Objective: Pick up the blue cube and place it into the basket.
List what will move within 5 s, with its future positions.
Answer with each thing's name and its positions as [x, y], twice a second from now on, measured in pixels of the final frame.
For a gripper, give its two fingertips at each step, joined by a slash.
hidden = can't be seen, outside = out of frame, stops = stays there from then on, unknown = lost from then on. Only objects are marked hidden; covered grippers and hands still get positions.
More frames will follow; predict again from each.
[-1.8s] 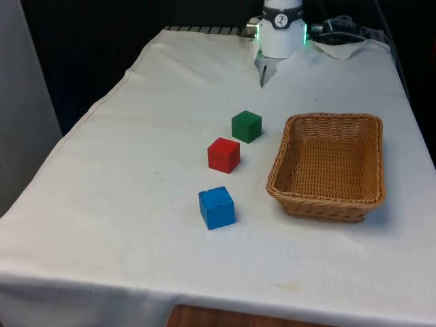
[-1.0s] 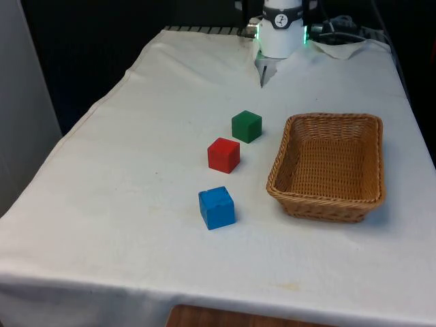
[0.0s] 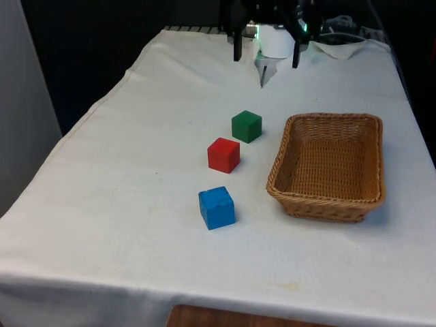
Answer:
black two-finger gripper: [236, 60]/[295, 67] [234, 76]/[289, 87] [230, 95]/[283, 109] [227, 112]/[277, 131] [223, 131]/[270, 153] [218, 140]/[260, 165] [212, 149]/[250, 178] [205, 156]/[240, 189] [198, 165]/[228, 199] [188, 174]/[214, 209] [186, 180]/[210, 216]

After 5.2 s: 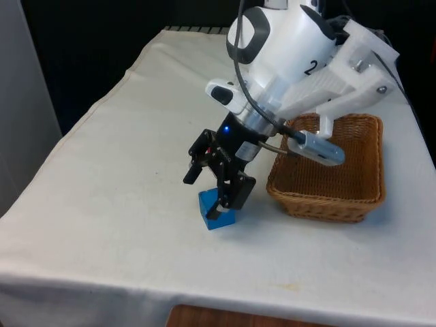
blue cube: [217, 208] [217, 208] [217, 208] [217, 208] [217, 208] [217, 208] [215, 206] [213, 197] [217, 185] [223, 173] [235, 160]
black two-finger gripper: [187, 182]/[211, 218] [193, 186]/[213, 222] [199, 189]/[215, 225] [201, 190]/[217, 227] [204, 187]/[220, 223] [208, 194]/[214, 219] [206, 191]/[212, 216] [204, 182]/[211, 207] [208, 170]/[214, 195] [214, 158]/[220, 182] [225, 145]/[232, 168]

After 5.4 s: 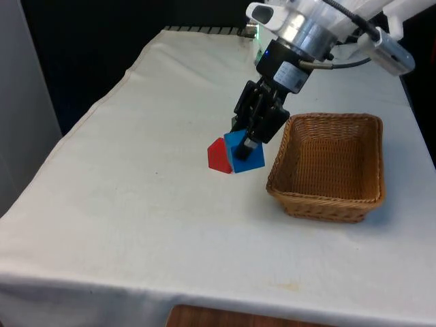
blue cube: [244, 151] [258, 136] [270, 127] [281, 126] [291, 125] [298, 128] [304, 132] [312, 138] [317, 154] [321, 159] [323, 163]
black two-finger gripper: [234, 135]/[240, 157] [248, 121]/[255, 142] [261, 112]/[266, 132] [273, 112]/[277, 131] [283, 111]/[287, 131] [289, 114]/[292, 133] [296, 119]/[297, 138] [303, 125]/[305, 144] [308, 140]/[310, 160] [312, 145]/[314, 165] [314, 147]/[317, 167]

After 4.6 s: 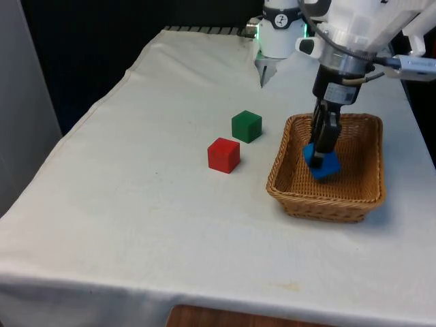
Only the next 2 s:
blue cube: [322, 160] [324, 164] [329, 168] stops
black two-finger gripper: [313, 146]/[315, 166] [315, 147]/[318, 167] [314, 144]/[320, 167] [308, 135]/[313, 159] [299, 126]/[303, 149]

